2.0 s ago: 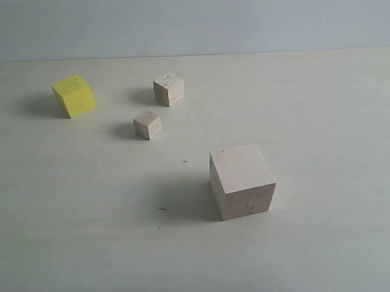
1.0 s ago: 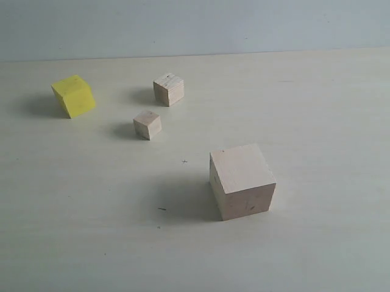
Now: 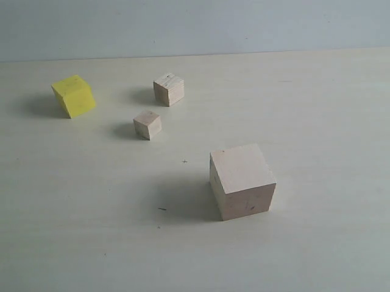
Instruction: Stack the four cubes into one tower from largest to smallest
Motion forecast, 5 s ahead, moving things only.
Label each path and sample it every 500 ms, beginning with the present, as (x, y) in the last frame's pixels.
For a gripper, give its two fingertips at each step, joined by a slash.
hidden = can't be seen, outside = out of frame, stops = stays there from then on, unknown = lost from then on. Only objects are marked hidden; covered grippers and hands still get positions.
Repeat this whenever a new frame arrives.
large wooden cube: (242, 181) (242, 181) (242, 181) (242, 181) (242, 181) (242, 181) (238, 182) (221, 184) (204, 186) stops
robot's right gripper: outside outside (307, 126)/(308, 126) (306, 102)/(306, 102) (306, 102)/(306, 101) (300, 119)/(300, 119) (277, 174)/(277, 174) (248, 178)/(248, 178) (230, 175)/(230, 175) (250, 203)/(250, 203) (221, 232)/(221, 232)

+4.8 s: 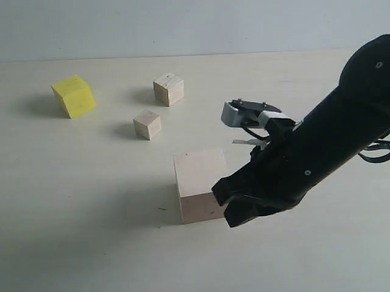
large wooden cube: (204, 186) (204, 186) (195, 172) (189, 163) (188, 162) (186, 160) stops
robot's right gripper: (227, 221)/(227, 221) (218, 234)/(219, 234) (193, 199)/(193, 199) (183, 183)/(183, 183) (166, 185)/(167, 185) (169, 177)/(169, 177) (164, 179)/(164, 179) (180, 100)/(180, 100) (255, 65)/(256, 65) (289, 102)/(289, 102) (293, 109)/(294, 109)

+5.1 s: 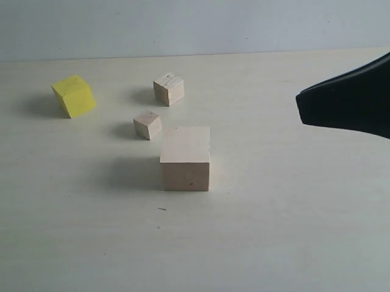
yellow cube: (74, 96) (74, 96) (74, 96) (74, 96) (74, 96) (72, 96) (102, 71) (160, 100) (181, 118) (186, 124) (185, 124)
robot's left gripper: outside outside/(34, 35) (50, 61)/(75, 87) (61, 68)/(88, 96) (64, 82)/(90, 107) (65, 88)/(82, 105) (96, 59)/(103, 82) (177, 92)/(173, 125) (186, 107)/(182, 138) (190, 113)/(188, 143) (189, 113)/(190, 142)
robot's right gripper: (294, 108)/(294, 108) (294, 99)/(294, 99) (294, 101)/(294, 101) (293, 103)/(293, 103) (293, 103)/(293, 103) (293, 104)/(293, 104) (311, 122)/(312, 122) (322, 147)/(322, 147) (323, 152)/(324, 152) stops

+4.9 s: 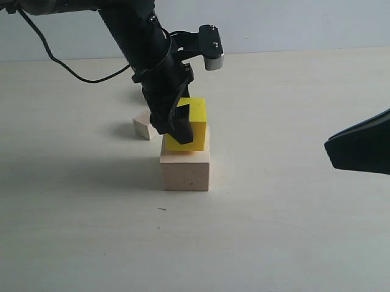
robot's left gripper: (189, 114)/(189, 143) (188, 115)/(189, 144) (187, 115)/(187, 144) (187, 114)/(187, 144) (187, 94)/(187, 127) (173, 21)/(188, 57) outside/(157, 10) (129, 21)/(160, 36) (123, 38)/(153, 51) (145, 50)/(173, 63) (145, 63)/(172, 74)
robot's right gripper: (324, 154)/(324, 154) (324, 155)/(324, 154) (324, 155)/(325, 155) (324, 155)/(325, 155) (324, 155)/(325, 155) (324, 155)/(325, 155) (324, 155)/(325, 155) (324, 155)/(325, 155) (325, 156)/(325, 155) (322, 148)/(322, 148) (319, 138)/(319, 138)

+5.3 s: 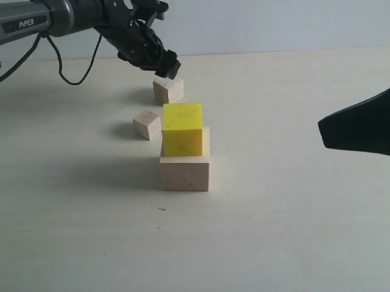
medium wooden cube: (169, 89) (169, 89) (169, 89) (168, 87) (159, 71) (145, 39) (171, 56) (178, 73) (181, 93) (181, 103) (182, 103)
robot's left gripper: (147, 63)/(175, 75) (152, 64)/(179, 77) (154, 75)/(181, 88) (160, 79)/(180, 88) (155, 59)/(174, 71) (152, 15)/(167, 31) (180, 31)/(194, 51) (179, 55)/(186, 77) (182, 78)/(185, 101) (184, 87)/(187, 110) (185, 86)/(186, 109)
robot's right gripper: (318, 134)/(318, 134) (318, 134)/(318, 133) (318, 133)/(318, 133) (317, 130)/(317, 130) (318, 135)/(319, 135) (343, 120)/(343, 119) (364, 104)/(364, 104) (367, 110)/(367, 110) (366, 113)/(366, 112) stops

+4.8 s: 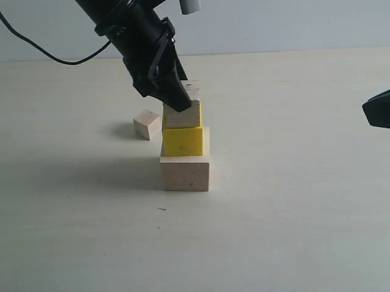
robot's left gripper: (185, 86)/(186, 109) (185, 86)/(186, 110) (184, 79)/(186, 119) (179, 46)/(185, 90) (98, 17)/(106, 32) (79, 48)/(99, 66) (103, 93)/(124, 106) (106, 91)/(128, 102) (114, 92)/(137, 101) (123, 113)/(146, 118) (122, 108)/(145, 113)
robot's right gripper: (365, 114)/(365, 113) (365, 114)/(365, 113) (361, 116)/(361, 116) (361, 116)/(361, 116) (361, 116)/(361, 116) (361, 116)/(361, 116) (359, 130)/(359, 130) stops

